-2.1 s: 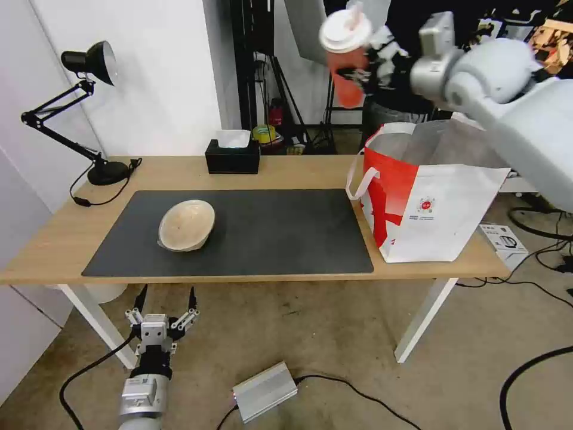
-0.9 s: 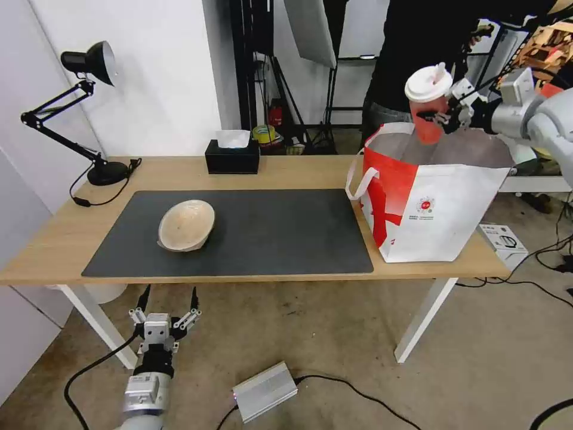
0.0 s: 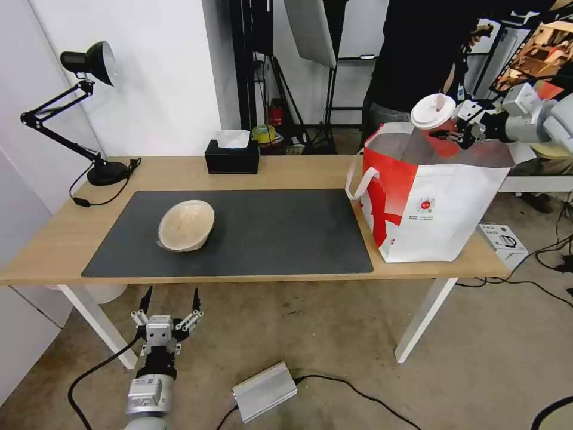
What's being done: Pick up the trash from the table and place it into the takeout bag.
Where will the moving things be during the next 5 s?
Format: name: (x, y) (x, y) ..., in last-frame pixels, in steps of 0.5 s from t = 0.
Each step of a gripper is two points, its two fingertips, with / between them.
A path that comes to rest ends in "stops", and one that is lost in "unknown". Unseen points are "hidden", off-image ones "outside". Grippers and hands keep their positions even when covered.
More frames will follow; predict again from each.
red cup with white lid: (437, 124) (417, 130) hidden hidden hidden hidden hidden hidden hidden hidden hidden
robot's left gripper: (150, 290)/(197, 291) (150, 290)/(197, 291) (150, 290)/(197, 291) (151, 290)/(198, 290) (150, 290)/(197, 291) (147, 293)/(195, 293) (143, 296)/(191, 296) stops
robot's right gripper: (434, 132)/(433, 134) (435, 125)/(428, 138) (441, 114)/(423, 145) (444, 107)/(425, 136) (421, 66)/(392, 93) (443, 54)/(397, 78) (480, 106)/(426, 126) (454, 181)/(402, 190) (441, 220)/(392, 225) (429, 262)/(383, 266) (428, 279)/(384, 282)

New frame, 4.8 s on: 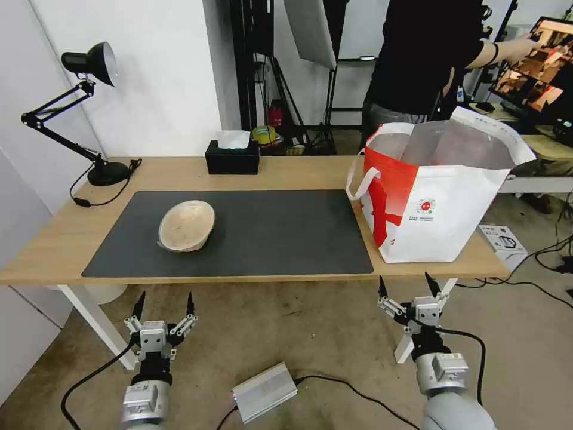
robot's left gripper: (143, 296)/(191, 295) (143, 296)/(191, 295) (135, 285)/(186, 286) (109, 238)/(168, 252) (146, 231)/(189, 258) (165, 237)/(198, 267) (170, 234)/(200, 264) (166, 233)/(194, 262) (162, 229)/(189, 258) (165, 224)/(191, 253) (170, 224)/(196, 253)
robot's right gripper: (427, 275)/(381, 278) (427, 283)/(382, 286) (426, 284)/(381, 287) (422, 281)/(378, 283) (416, 277)/(373, 280) (412, 276)/(369, 279) (411, 277)/(368, 280) stops

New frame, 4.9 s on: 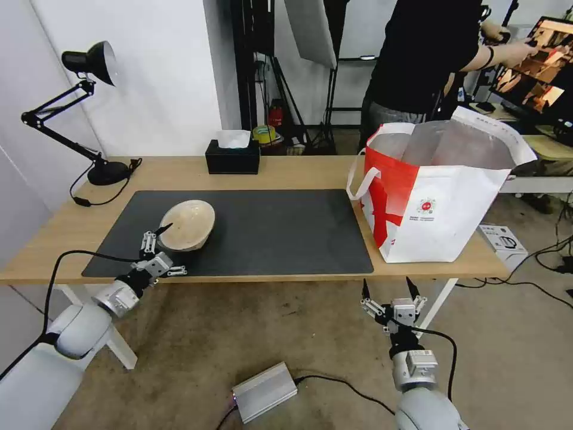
beige paper bowl: (186, 226) (186, 226) (186, 226) (185, 225) (183, 219) (181, 213) (178, 206) (206, 172) (252, 146) (302, 128) (338, 113)
robot's left gripper: (169, 224)/(195, 253) (172, 225)/(197, 253) (179, 228)/(198, 251) (181, 230)/(197, 249) (183, 234)/(191, 244) (186, 239)/(186, 239) (188, 226)/(188, 226) (200, 198)/(200, 198) (250, 168)/(250, 168) (301, 152)/(301, 152) (334, 135)/(334, 135)

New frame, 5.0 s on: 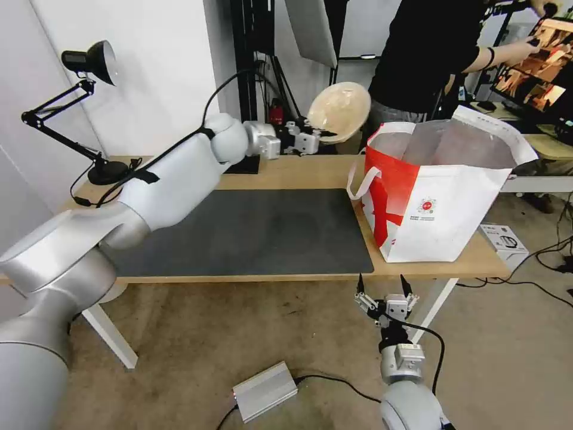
beige paper bowl: (338, 113) (376, 125) (396, 127) (417, 113) (434, 105) (433, 117) (432, 129) hidden hidden hidden hidden
robot's left gripper: (334, 135)/(334, 135) (368, 149)/(368, 149) (383, 151)/(382, 151) (398, 135)/(398, 135) (419, 129)/(419, 130) (416, 144)/(416, 144) (413, 155)/(413, 155) (426, 149)/(415, 162) (437, 134)/(409, 168) (445, 114)/(416, 154) (408, 5)/(395, 66)

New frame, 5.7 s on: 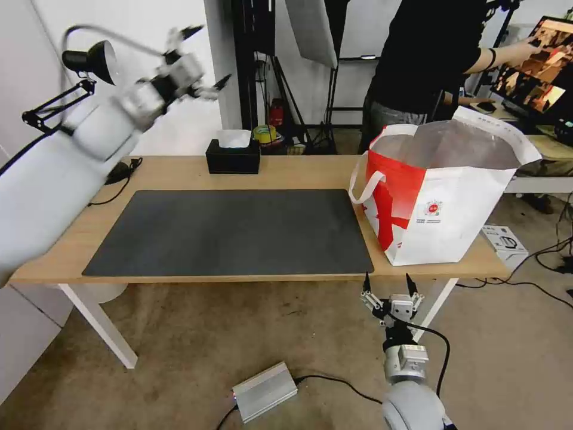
robot's left gripper: (196, 28)/(227, 77) (128, 129)/(168, 164) (108, 219)/(155, 238) (109, 263)/(160, 274) (120, 281)/(171, 288) (120, 292)/(172, 296) stops
robot's right gripper: (408, 276)/(368, 274) (405, 278)/(367, 280) (412, 281)/(370, 283) (416, 281)/(372, 284) (419, 283)/(375, 286) stops

